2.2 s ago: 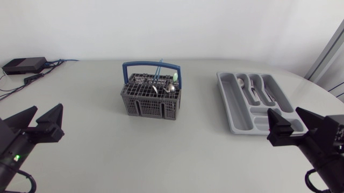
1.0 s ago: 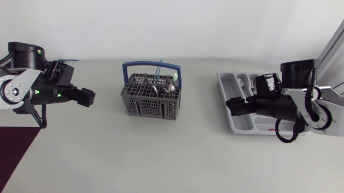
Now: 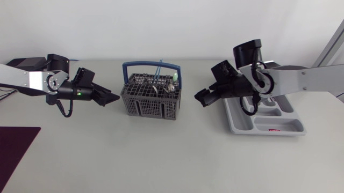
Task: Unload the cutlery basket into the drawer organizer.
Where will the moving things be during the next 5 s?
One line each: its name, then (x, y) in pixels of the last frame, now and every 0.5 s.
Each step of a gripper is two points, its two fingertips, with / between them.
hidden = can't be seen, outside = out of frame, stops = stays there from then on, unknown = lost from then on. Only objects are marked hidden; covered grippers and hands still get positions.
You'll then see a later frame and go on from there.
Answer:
gray cutlery basket with blue handle: (152, 94) (152, 94) (152, 95) (152, 100) (152, 112) (153, 112) (151, 114) stops
white plastic spoon: (156, 95) (156, 95) (157, 96) (158, 102) (158, 114) (160, 114) (158, 117) stops
small metal spoon: (167, 96) (167, 96) (167, 97) (168, 103) (169, 115) (171, 115) (169, 118) stops
large round metal spoon: (171, 92) (171, 92) (171, 92) (172, 97) (174, 109) (176, 110) (175, 113) stops
mint green spoon: (175, 81) (175, 81) (175, 82) (176, 86) (178, 96) stops
blue chopsticks: (157, 74) (157, 74) (157, 75) (157, 79) (158, 90) (158, 90) (156, 92) stops
robot's left gripper: (112, 94)/(121, 101) (119, 93)/(124, 96) (125, 94)/(128, 96) (126, 104)/(129, 106) (124, 114)/(127, 118) (120, 115)/(125, 121) (94, 94)/(104, 112) (128, 102)/(128, 133) (150, 100)/(143, 128) (158, 104)/(149, 124) (157, 113)/(153, 119)
robot's right gripper: (194, 98)/(210, 89) (190, 92)/(194, 91) (181, 92)/(181, 92) (181, 104)/(182, 104) (183, 118)/(184, 118) (186, 119)/(194, 114) (200, 118)/(217, 106) (202, 124)/(219, 108) (198, 135)/(213, 115) (198, 137)/(212, 116) (199, 140)/(213, 119)

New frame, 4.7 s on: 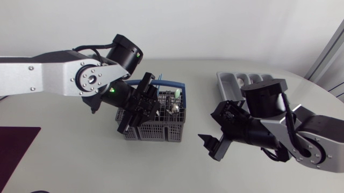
gray cutlery basket with blue handle: (151, 114) (151, 114) (152, 114) (152, 115) (148, 117) (144, 120) (146, 123) stops
white plastic spoon: (158, 117) (158, 117) (159, 116) (157, 111) (150, 108) (146, 106) (149, 114) (151, 115) (152, 119) (152, 118) (152, 115)
mint green spoon: (177, 98) (177, 98) (177, 98) (177, 98) (174, 100) (169, 101) stops
blue chopsticks: (156, 92) (156, 92) (157, 92) (157, 93) (153, 94) (147, 96) (145, 99) stops
robot's left gripper: (158, 109)/(150, 123) (157, 114)/(154, 118) (157, 113)/(156, 114) (153, 103)/(153, 104) (144, 105)/(144, 106) (139, 97)/(139, 98) (142, 111)/(142, 112) (145, 112)/(144, 113) (149, 119)/(149, 120) (150, 119)/(149, 121) (148, 116)/(148, 117)
robot's right gripper: (198, 137)/(212, 116) (199, 141)/(213, 120) (199, 142)/(213, 121) (200, 138)/(214, 116) (199, 141)/(214, 117) (201, 140)/(217, 116) (201, 139)/(218, 115) (194, 144)/(210, 119) (193, 143)/(209, 118) stops

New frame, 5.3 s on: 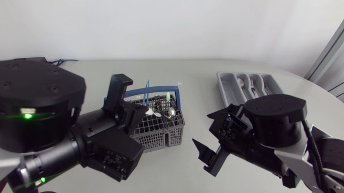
white plastic spoon: (152, 113) (171, 107) (190, 102) (206, 98) (206, 97) (207, 97) (208, 98) (208, 100) (221, 104) (237, 109) (254, 113)
robot's left gripper: (147, 113)/(147, 115) (167, 107)/(167, 109) (190, 87)/(191, 90) (193, 90)/(195, 92) (193, 89)/(194, 91) (193, 90)/(195, 91) (195, 91)/(196, 93) (196, 93)/(197, 94) (186, 69)/(202, 86) (154, 65)/(171, 89) (130, 97)/(141, 127)
robot's right gripper: (192, 142)/(209, 117) (198, 131)/(218, 106) (203, 114)/(225, 92) (200, 100)/(217, 84) (200, 103)/(213, 91) (201, 101)/(209, 94) (201, 100)/(206, 95) (203, 99)/(205, 97) (204, 113)/(205, 112) (234, 117)/(235, 116) (253, 116)/(254, 116)

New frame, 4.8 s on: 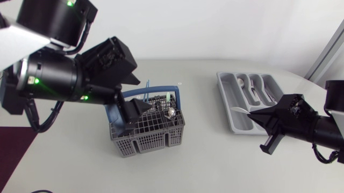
gray cutlery basket with blue handle: (146, 122) (146, 122) (146, 122) (146, 122) (146, 122) (146, 122) (146, 122) (147, 121) (150, 118) (154, 112) (154, 111)
white plastic spoon: (247, 112) (264, 114) (268, 117) (269, 125) (270, 128) (270, 128) (270, 128) (270, 128) hidden hidden hidden
small metal spoon: (168, 122) (168, 122) (168, 122) (168, 122) (168, 122) (168, 122) (168, 122) (169, 122) (171, 119) (172, 115) (173, 114)
large round metal spoon: (171, 116) (171, 116) (171, 116) (171, 116) (171, 116) (171, 116) (171, 116) (172, 116) (175, 113) (177, 109) (177, 108)
mint green spoon: (168, 101) (168, 101) (168, 101) (168, 101) (168, 101) (168, 101) (168, 101) (169, 101) (172, 98) (177, 95) (178, 94)
blue chopsticks: (146, 98) (146, 98) (146, 98) (146, 98) (146, 98) (146, 98) (146, 98) (147, 97) (151, 94) (157, 89) (158, 88)
robot's left gripper: (139, 87)/(151, 116) (122, 114)/(129, 144) (119, 120)/(125, 151) (118, 124)/(123, 155) (111, 126)/(117, 157) (99, 131)/(107, 160) (85, 131)/(95, 156) (106, 138)/(110, 146) (116, 126)/(118, 132) (120, 113)/(123, 117) (117, 111)/(122, 117)
robot's right gripper: (247, 116)/(248, 115) (263, 117)/(263, 116) (269, 120)/(269, 119) (268, 123)/(269, 121) (261, 120)/(266, 109) (221, 123)/(229, 105) (201, 123)/(210, 106) (191, 126)/(195, 119) (187, 127)/(188, 124) (186, 124)/(187, 121) (188, 123)/(190, 120)

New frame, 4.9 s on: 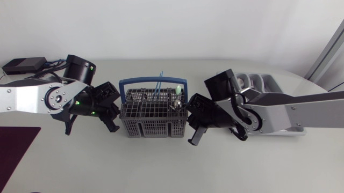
small metal spoon: (173, 114) (173, 114) (173, 114) hidden hidden hidden hidden hidden hidden (171, 104) (169, 100)
robot's left gripper: (119, 112)/(122, 117) (111, 91)/(120, 109) (155, 102)/(156, 128) (170, 102)/(166, 121) (174, 104)/(171, 114) (174, 106)/(172, 111) (173, 109)/(172, 112) (172, 110)/(171, 112) (171, 103)/(170, 104) (167, 96)/(167, 99) (164, 88)/(163, 90)
robot's right gripper: (186, 122)/(188, 120) (201, 128)/(211, 112) (205, 136)/(217, 116) (205, 136)/(217, 116) (207, 138)/(218, 118) (208, 139)/(219, 119) (208, 141)/(219, 121) (208, 141)/(219, 120) (207, 142)/(218, 121) stops

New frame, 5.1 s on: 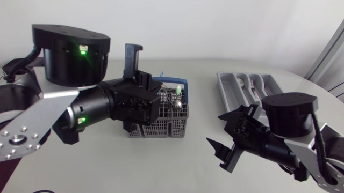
small metal spoon: (168, 99) (189, 100) (210, 101) (220, 99) (221, 101) (222, 102) (223, 108) (225, 116) (235, 118) (249, 127) (268, 119)
robot's left gripper: (162, 88)/(162, 91) (174, 84)/(175, 87) (195, 90)/(196, 93) (204, 87)/(206, 89) (205, 89)/(206, 92) (205, 90)/(206, 92) (206, 90)/(208, 94) (201, 83)/(213, 99) (176, 63)/(191, 81) (170, 85)/(180, 103) (165, 88)/(177, 103)
robot's right gripper: (206, 140)/(219, 118) (211, 126)/(230, 102) (213, 112)/(235, 89) (211, 109)/(229, 92) (210, 104)/(220, 94) (213, 100)/(216, 96) (214, 100)/(215, 99) (215, 112)/(216, 110) (228, 120)/(229, 119) (242, 129)/(243, 128) (263, 122)/(263, 122)

